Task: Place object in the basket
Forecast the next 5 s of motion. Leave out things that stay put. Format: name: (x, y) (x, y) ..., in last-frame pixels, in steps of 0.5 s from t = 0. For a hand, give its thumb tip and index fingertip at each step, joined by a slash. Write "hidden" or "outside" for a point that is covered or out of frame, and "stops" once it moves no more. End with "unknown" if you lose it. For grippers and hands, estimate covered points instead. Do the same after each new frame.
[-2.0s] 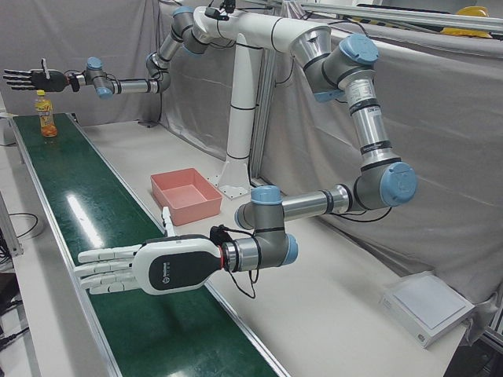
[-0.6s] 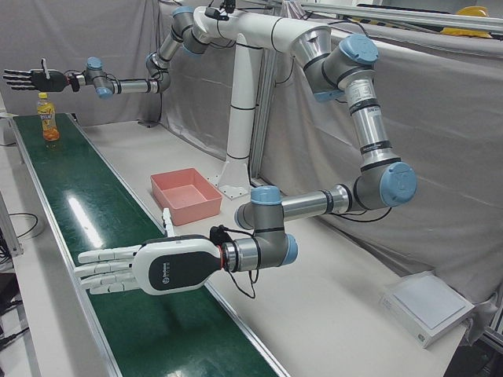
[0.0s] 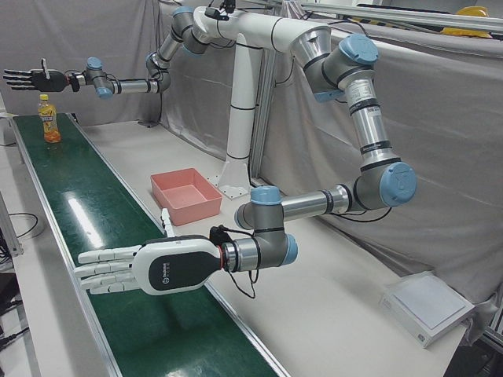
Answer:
yellow-capped tea bottle: (49, 120) (50, 121) (50, 123) (51, 124) (52, 125) (53, 127) (55, 129) (56, 130) (57, 132) stops
right robot hand: (164, 210)/(79, 258) (165, 209)/(79, 257) (165, 209)/(79, 257) (165, 208)/(79, 256) (165, 208)/(79, 256) (165, 208)/(79, 254) (166, 206)/(79, 252) (166, 204)/(79, 249) stops

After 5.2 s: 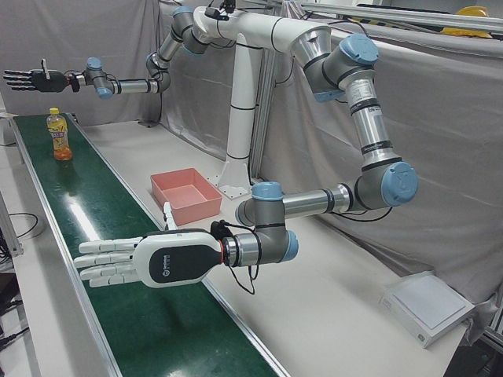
yellow-capped tea bottle: (59, 135) (60, 137) (62, 139) (63, 141) (64, 143) (66, 145) (66, 147) (68, 149) (69, 151) (70, 152) (72, 154)

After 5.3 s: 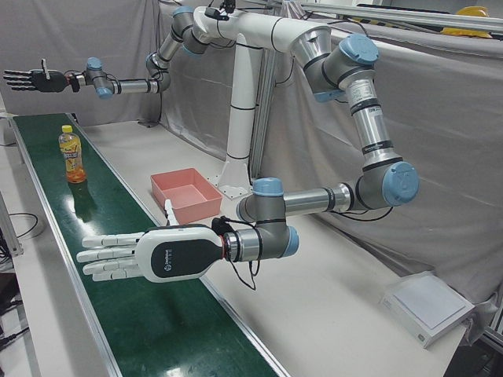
yellow-capped tea bottle: (72, 156) (74, 158) (76, 161) (77, 163) (79, 165) (80, 168) (82, 170) (83, 173) (85, 175) (87, 178) (89, 181)
right robot hand: (168, 200)/(83, 242) (168, 199)/(83, 241) (168, 199)/(83, 240) (168, 199)/(83, 240) (165, 198)/(81, 239) (159, 198)/(78, 237) (148, 190)/(65, 223) (133, 176)/(46, 203) (127, 172)/(39, 196) (127, 175)/(40, 198) (127, 177)/(41, 199)

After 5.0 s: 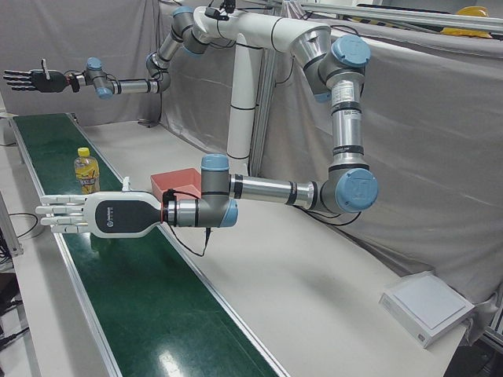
yellow-capped tea bottle: (89, 181) (91, 184) (92, 187) (94, 190) (96, 193) (98, 196) (100, 198) (103, 186) (107, 171) (135, 158) (154, 153)
right robot hand: (127, 177)/(41, 200) (128, 180)/(43, 202) (128, 182)/(45, 204) (127, 183)/(45, 205) (123, 178)/(42, 200) (120, 177)/(43, 198) (118, 176)/(45, 195) (118, 167)/(60, 181) (120, 156)/(77, 164) (143, 146)/(110, 151) (162, 142)/(133, 147)

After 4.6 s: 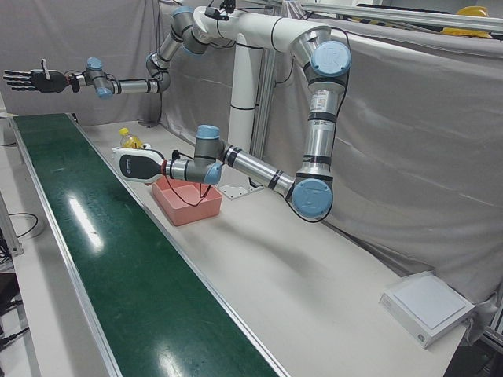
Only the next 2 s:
yellow-capped tea bottle: (138, 156) (156, 152) (170, 155) (175, 175) (180, 196)
right robot hand: (146, 145)/(114, 150) (164, 141)/(135, 146) (178, 138)/(148, 143) (182, 135)/(143, 142) (186, 132)/(137, 141)

